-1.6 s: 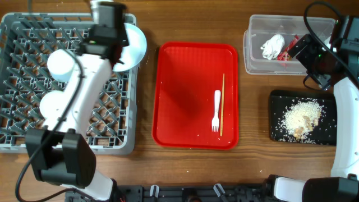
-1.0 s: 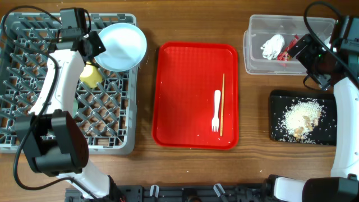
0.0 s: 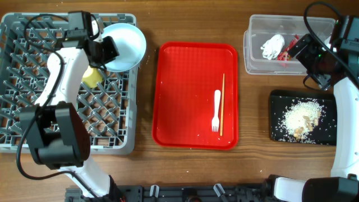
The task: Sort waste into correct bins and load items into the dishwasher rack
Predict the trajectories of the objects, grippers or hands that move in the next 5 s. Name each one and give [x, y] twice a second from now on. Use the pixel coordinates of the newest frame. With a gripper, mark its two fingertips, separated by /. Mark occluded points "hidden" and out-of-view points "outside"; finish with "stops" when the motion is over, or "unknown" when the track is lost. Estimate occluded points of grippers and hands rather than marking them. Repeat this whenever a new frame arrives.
light blue plate: [120, 47] [120, 47] [120, 47] [120, 47] [119, 47] [118, 47] [109, 43] [101, 39] stops
robot's left gripper: [115, 54]/[115, 54] [131, 58]/[131, 58] [122, 58]/[122, 58] [113, 28]/[113, 28] [171, 55]/[171, 55] [155, 46]/[155, 46] [141, 46]/[141, 46] [121, 50]/[121, 50] [124, 26]/[124, 26] [131, 47]/[131, 47] [122, 31]/[122, 31]

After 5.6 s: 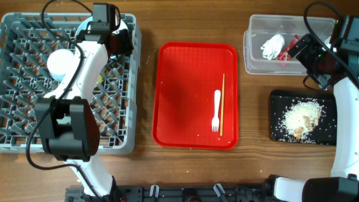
light blue plate: [102, 37] [105, 38] [104, 39] [107, 42] [108, 43] [108, 43] [113, 39] [119, 35] stops
robot's left gripper: [124, 45]/[124, 45] [124, 51]/[124, 51] [123, 59]/[123, 59] [125, 64]/[125, 64] [95, 38]/[95, 38] [62, 36]/[62, 36] [98, 34]/[98, 34] [97, 49]/[108, 40] [164, 88]/[192, 81] [198, 104]/[215, 101] [211, 114]/[221, 113]

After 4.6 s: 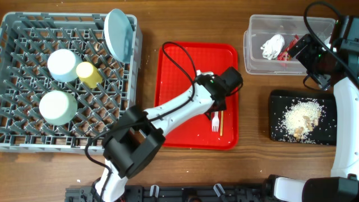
white plastic fork: [216, 111] [216, 111] [214, 111] [212, 109] [178, 103] [132, 93] [118, 90] [119, 91] [127, 91] stops
robot's left gripper: [199, 106]/[216, 104] [211, 113]/[218, 113] [212, 112]/[217, 112] [213, 111]/[213, 112] [177, 100]/[177, 100] [123, 94]/[124, 94] [121, 92]/[122, 92] [117, 96]/[119, 95] [113, 95]/[122, 95] [158, 81]/[170, 80] [201, 97]/[214, 96]

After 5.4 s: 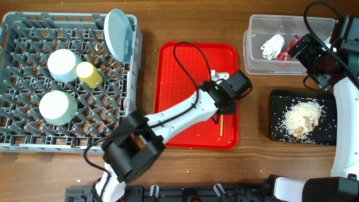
wooden chopstick: [222, 104] [219, 104] [208, 103] [165, 91] [121, 81] [120, 89] [118, 95] stops
robot's left gripper: [216, 105]/[228, 106] [216, 108]/[222, 109] [213, 111]/[213, 111] [163, 92]/[163, 92] [118, 90]/[118, 90] [115, 94]/[119, 93] [111, 77]/[112, 77] [118, 76]/[118, 76] [98, 106]/[127, 97] [93, 156]/[125, 153] [95, 166]/[126, 162]

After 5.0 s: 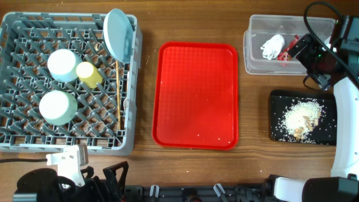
robot's left gripper: [95, 166]/[126, 162] [92, 169]/[124, 163] [91, 169]/[123, 164] [90, 159]/[123, 158] [96, 117]/[130, 127] [109, 102]/[139, 113] [103, 100]/[134, 108] [88, 108]/[118, 105] stops

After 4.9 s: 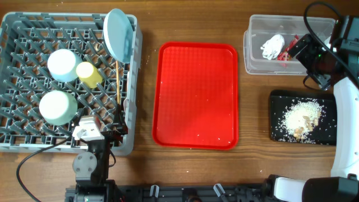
robot's right gripper: [294, 49]/[316, 72] [309, 46]/[333, 70] [292, 52]/[321, 65] [267, 84]/[296, 85] [259, 99]/[288, 96] [250, 105]/[280, 101] stops

